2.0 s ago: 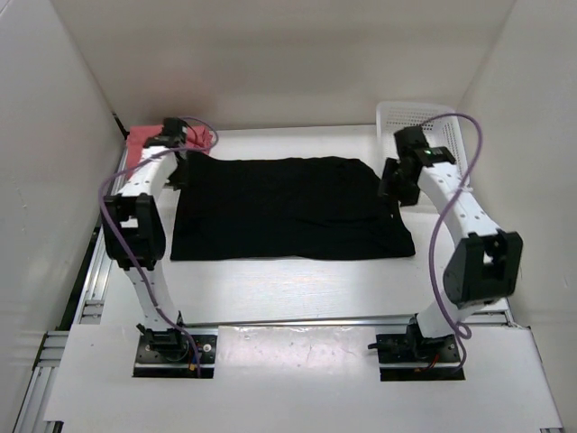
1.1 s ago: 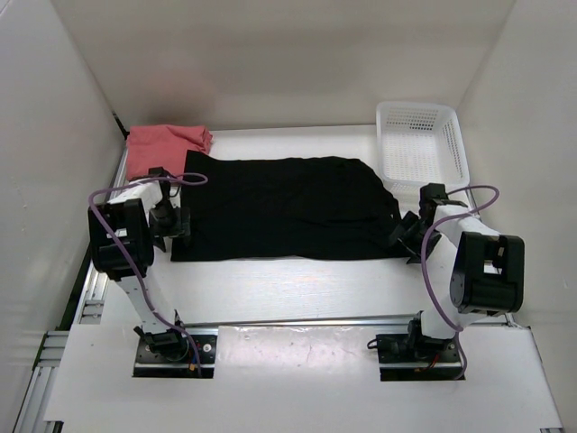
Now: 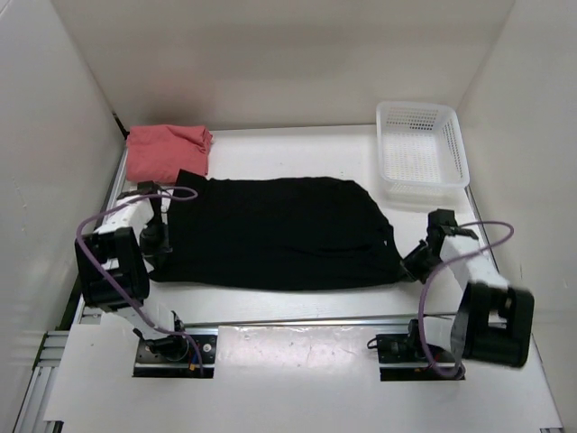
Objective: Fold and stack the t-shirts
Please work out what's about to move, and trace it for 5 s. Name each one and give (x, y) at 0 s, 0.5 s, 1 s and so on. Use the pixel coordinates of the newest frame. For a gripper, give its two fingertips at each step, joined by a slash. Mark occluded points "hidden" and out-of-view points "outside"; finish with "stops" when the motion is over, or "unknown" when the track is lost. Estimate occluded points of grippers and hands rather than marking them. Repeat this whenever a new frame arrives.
black t-shirt: (273, 235) (270, 253) stops
robot's left gripper: (158, 268)/(158, 268) (122, 269)/(143, 268) (287, 240)/(299, 255) (348, 285)/(353, 296) (349, 273)/(354, 282) (345, 266)/(348, 271) (341, 265)/(344, 269) (333, 254)/(333, 254) (322, 226)/(322, 226) (296, 219)/(313, 234) (204, 192)/(231, 200)
robot's right gripper: (398, 279)/(398, 279) (404, 288)/(416, 302) (389, 254)/(398, 262) (396, 268)/(404, 278) (400, 268)/(407, 278) (399, 268)/(407, 278) (398, 268)/(406, 278) (398, 268)/(406, 277) (397, 261)/(405, 270) (399, 257)/(410, 269) (391, 257)/(408, 268)

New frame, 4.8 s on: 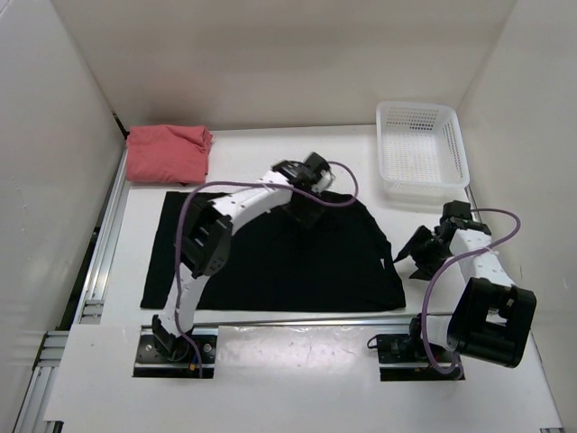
black t-shirt: (270, 253) (270, 253) (270, 253) (270, 253) (270, 253) (270, 253) (275, 262) (277, 270) (278, 272) (279, 269) (282, 260)
robot's left gripper: (282, 209)/(303, 225) (151, 194)/(180, 193) (156, 193)/(181, 190) (164, 194)/(182, 191) (176, 199)/(176, 199) (174, 200)/(174, 200) (164, 226)/(164, 226) (169, 260)/(169, 260) (168, 258)/(168, 258) (168, 255)/(168, 255) (169, 233)/(169, 233)
robot's right gripper: (395, 262)/(410, 275) (365, 183)/(382, 189) (339, 189)/(356, 192) (338, 200)/(349, 202) (337, 200)/(349, 202) (346, 200)/(346, 200) (361, 223)/(361, 223) (358, 270)/(375, 272) (359, 234)/(375, 238) (360, 228)/(369, 230) (360, 201)/(360, 201)

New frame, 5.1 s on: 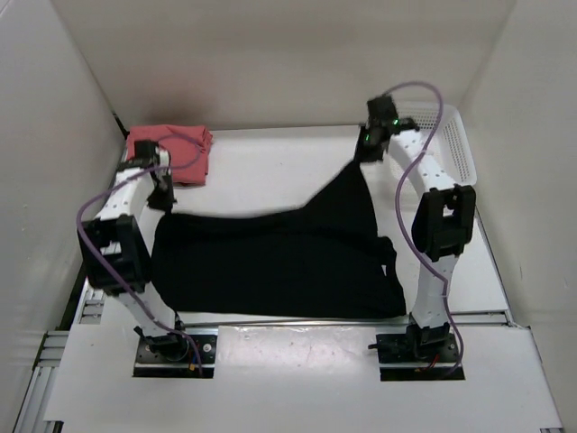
black t-shirt: (282, 258) (280, 242) (280, 252) (282, 253) stops
robot's left gripper: (169, 211)/(169, 211) (174, 203)/(174, 203) (164, 218)/(164, 218) (167, 231)/(167, 231) (166, 229)/(166, 229) (166, 232)/(167, 232) (149, 245)/(163, 242) (178, 218)/(191, 219) (171, 230)/(192, 233) (303, 186)/(320, 197) (338, 232)/(348, 241)
robot's right gripper: (358, 163)/(358, 163) (364, 172)/(364, 172) (371, 222)/(371, 222) (372, 245)/(372, 245) (373, 265)/(373, 265) (375, 276)/(375, 276) stops

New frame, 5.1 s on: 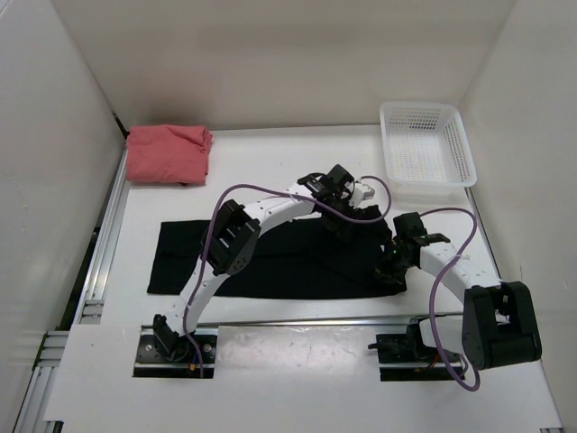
robot's left gripper: (339, 233)/(349, 242) (345, 235)/(354, 244) (341, 238)/(349, 247) (342, 246)/(342, 246) (333, 248)/(333, 248) (318, 269)/(318, 269) (310, 276)/(310, 276) (313, 269)/(313, 269) (311, 272)/(311, 272) stops
robot's right gripper: (372, 279)/(372, 279) (372, 279)/(372, 279) (372, 279)/(372, 279) (373, 279)/(373, 279) (376, 280)/(376, 280) (375, 284)/(375, 284) (378, 289)/(378, 289) (360, 277)/(373, 282) (354, 281)/(365, 285) (356, 283)/(364, 285) (360, 278)/(360, 278)

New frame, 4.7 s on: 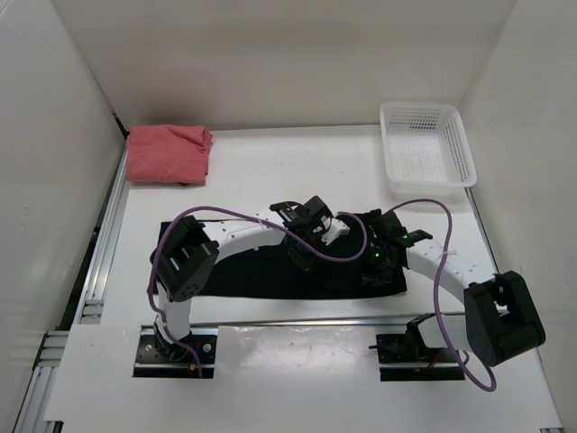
black t-shirt: (281, 257) (281, 257) (280, 257) (280, 257) (280, 257) (280, 257) (273, 254) (256, 243) (259, 228) (261, 217) (261, 217)
robot's left gripper: (310, 273)/(310, 273) (309, 260)/(309, 260) (306, 238)/(306, 238) (300, 215)/(316, 229) (234, 210)/(260, 223) (147, 223)/(175, 219) (151, 226)/(163, 224) (148, 259)/(156, 257) (147, 265)/(164, 262) (139, 261)/(164, 254) (113, 252)/(143, 238)
robot's right gripper: (358, 284)/(358, 284) (360, 258)/(360, 258) (359, 229)/(359, 229) (360, 224)/(373, 228) (380, 247)/(401, 257) (383, 282)/(401, 298) (387, 279)/(387, 279) (352, 207)/(352, 207) (343, 166)/(343, 166) (329, 164)/(356, 170) (223, 281)/(244, 289)

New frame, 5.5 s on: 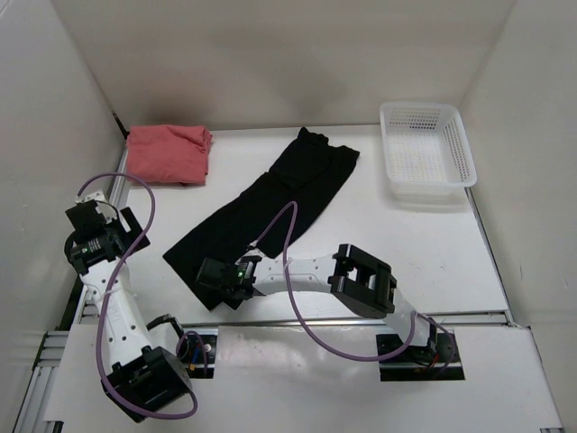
black t-shirt: (261, 217) (262, 217) (278, 224) (296, 231) (301, 231) stops
robot's left gripper: (110, 256)/(140, 241) (113, 257)/(142, 242) (121, 255)/(150, 241) (160, 235)/(190, 231) (225, 272)/(246, 292) (242, 316)/(252, 338) (250, 316)/(257, 340) (267, 289)/(276, 309) (241, 302)/(253, 327) (264, 286)/(276, 310) (241, 303)/(253, 326)
robot's right gripper: (210, 287)/(225, 298) (208, 300)/(212, 304) (262, 307)/(262, 307) (321, 324)/(321, 324) (308, 320)/(329, 324) (331, 322)/(350, 328) (330, 319)/(349, 325) (329, 315)/(347, 322) stops

